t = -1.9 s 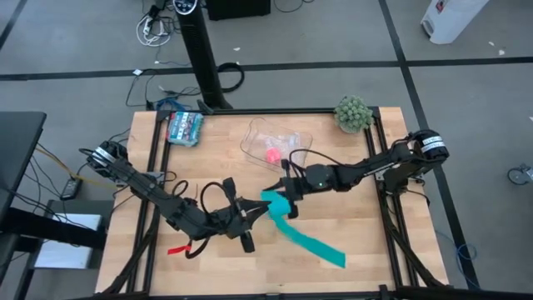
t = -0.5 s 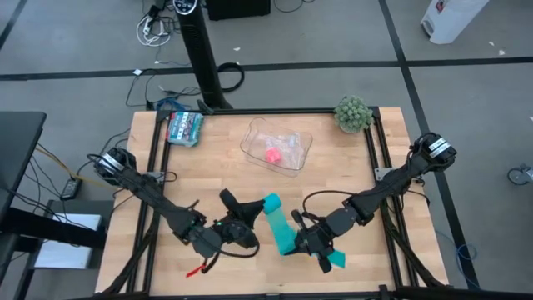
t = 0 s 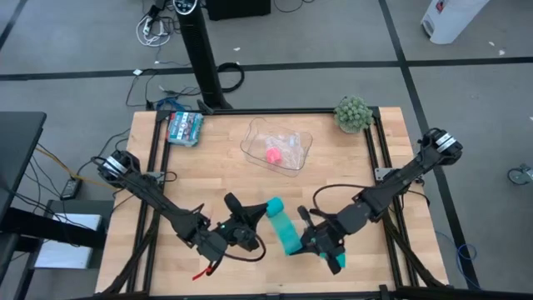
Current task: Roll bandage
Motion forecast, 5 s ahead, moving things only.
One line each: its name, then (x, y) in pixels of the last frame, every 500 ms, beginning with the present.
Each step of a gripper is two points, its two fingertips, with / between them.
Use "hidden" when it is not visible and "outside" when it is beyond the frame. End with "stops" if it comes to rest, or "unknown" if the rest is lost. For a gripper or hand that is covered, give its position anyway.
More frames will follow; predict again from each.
teal bandage: (291, 235) (301, 237) (306, 233) (303, 243) (300, 247) (290, 231) (284, 213) (281, 203) (279, 197) (280, 199) (282, 203)
robot's left gripper: (268, 204)/(268, 205) (271, 212)/(271, 213) (274, 227)/(274, 229) (275, 239)/(275, 241) (273, 242)/(273, 243) (266, 217)/(267, 218) (271, 197)/(271, 199) (271, 190)/(272, 192) (270, 186)/(271, 187) (270, 187)/(271, 189) (274, 216)/(274, 218)
robot's right gripper: (291, 255)/(291, 255) (292, 242)/(292, 242) (281, 220)/(279, 216) (285, 204)/(280, 190) (289, 204)/(285, 190) (292, 216)/(291, 201) (290, 215)/(292, 200) (286, 204)/(291, 190) (276, 201)/(282, 188) (276, 188)/(278, 185) (292, 168)/(292, 168)

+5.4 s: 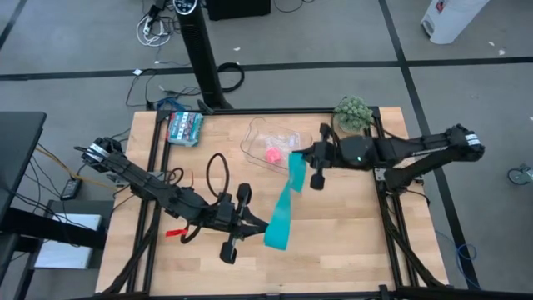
teal bandage: (284, 207) (288, 196) (289, 198) (294, 187) (303, 170) (309, 164) (306, 165) (304, 168) (299, 190) (295, 207) (298, 200)
robot's left gripper: (272, 228)/(272, 230) (273, 230)/(272, 232) (272, 234)/(272, 236) (282, 212)/(282, 213) (280, 190)/(280, 191) (277, 184)/(278, 186) (283, 194)/(284, 196) (290, 209)/(290, 211) (294, 226)/(294, 228) (296, 235)/(295, 237) (302, 225)/(302, 227)
robot's right gripper: (292, 152)/(292, 152) (295, 138)/(295, 138) (295, 143)/(295, 143) (297, 142)/(297, 142) (308, 144)/(308, 144) (327, 138)/(327, 138) (317, 125)/(317, 125) (305, 119)/(305, 119) (291, 132)/(293, 127) (305, 137)/(310, 129) (308, 165)/(309, 155)

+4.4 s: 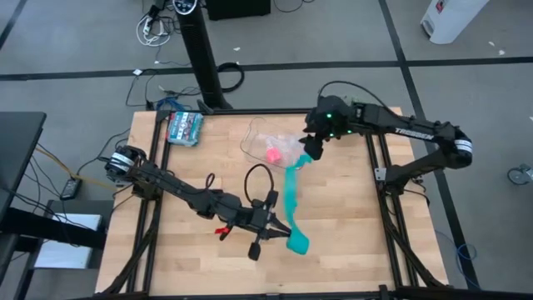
teal bandage: (295, 208) (297, 201) (300, 194) (302, 188) (302, 185) (302, 184) (302, 185) (308, 187) (314, 188) (313, 184) (313, 177)
robot's left gripper: (295, 234)/(294, 236) (301, 231)/(300, 233) (303, 208)/(303, 210) (302, 198)/(302, 200) (300, 192)/(300, 194) (299, 194)/(300, 196) (299, 196)/(300, 198) (299, 209)/(299, 211) (303, 218)/(303, 220) (306, 220)/(306, 222) (313, 212)/(313, 214)
robot's right gripper: (300, 141)/(304, 132) (308, 159)/(309, 149) (310, 185)/(312, 174) (305, 203)/(308, 191) (304, 210)/(308, 200) (293, 203)/(299, 193) (289, 193)/(289, 192) (313, 168)/(313, 168) (319, 143)/(319, 143) (305, 135)/(305, 135) (301, 129)/(301, 129)

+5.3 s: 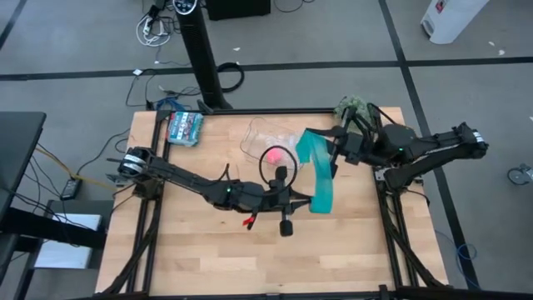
teal bandage: (318, 169) (327, 176) (328, 171) (327, 167) (323, 174) (320, 183) (323, 193) (324, 195) (325, 195) (324, 193) (322, 189)
robot's left gripper: (314, 198)/(314, 200) (315, 184)/(315, 185) (316, 184)/(316, 186) (314, 208)/(315, 209) (313, 221)/(313, 222) (312, 230)/(312, 232) (314, 236)/(314, 238) (317, 230)/(317, 232) (319, 208)/(319, 210) (319, 193)/(320, 195) (314, 186)/(314, 188)
robot's right gripper: (306, 131)/(306, 131) (319, 150)/(319, 150) (325, 138)/(325, 138) (330, 116)/(330, 116) (322, 113)/(322, 113) (322, 116)/(322, 116) (322, 131)/(322, 131) (317, 145)/(317, 145) (314, 162)/(314, 162) (315, 178)/(315, 178) (318, 193)/(318, 193)

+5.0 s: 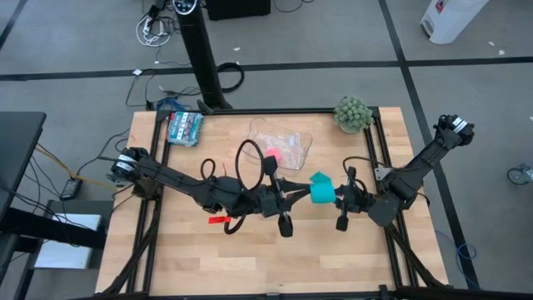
teal bandage: (322, 189) (321, 197) (321, 209) (320, 217) (321, 229) (319, 234) (316, 239) (312, 241) (309, 243) (309, 257) (309, 267)
robot's left gripper: (314, 186)/(314, 188) (314, 185)/(314, 187) (309, 190)/(309, 191) (306, 190)/(307, 192) (308, 209)/(309, 210) (307, 226)/(307, 228) (305, 247)/(305, 248) (304, 260)/(303, 261) (302, 267)/(301, 269) (302, 271)/(302, 273) (303, 255)/(303, 257)
robot's right gripper: (318, 193)/(318, 193) (315, 221)/(315, 221) (323, 235)/(323, 235) (322, 255)/(322, 255) (324, 249)/(324, 249) (316, 236)/(316, 236) (309, 222)/(309, 215) (304, 220)/(305, 204) (306, 202)/(307, 189) (306, 190)/(307, 182) (310, 195)/(310, 186)

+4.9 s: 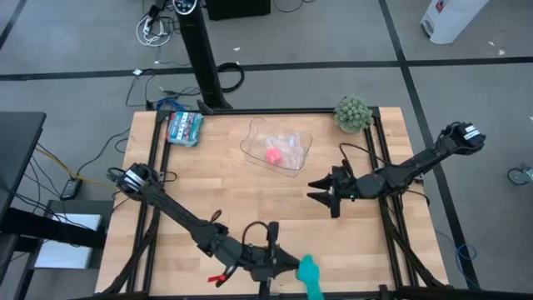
teal bandage: (310, 277) (307, 227) (306, 200) (306, 189) (306, 188) (306, 190) (307, 192) (309, 194) (309, 197) (312, 209) (317, 222)
robot's left gripper: (303, 263)/(303, 265) (302, 210)/(302, 213) (304, 183)/(305, 185) (303, 178)/(303, 179) (302, 180)/(303, 182) (302, 181)/(303, 183) (299, 185)/(300, 187) (300, 186)/(301, 188) (299, 183)/(299, 184) (297, 181)/(297, 182) (295, 179)/(295, 180)
robot's right gripper: (308, 195)/(309, 185) (319, 203)/(318, 191) (307, 203)/(311, 191) (294, 208)/(302, 198) (291, 197)/(298, 189) (288, 194)/(290, 192) (302, 190)/(302, 190) (304, 195)/(304, 195) (308, 224)/(308, 224) (317, 256)/(317, 256) (327, 276)/(327, 276)

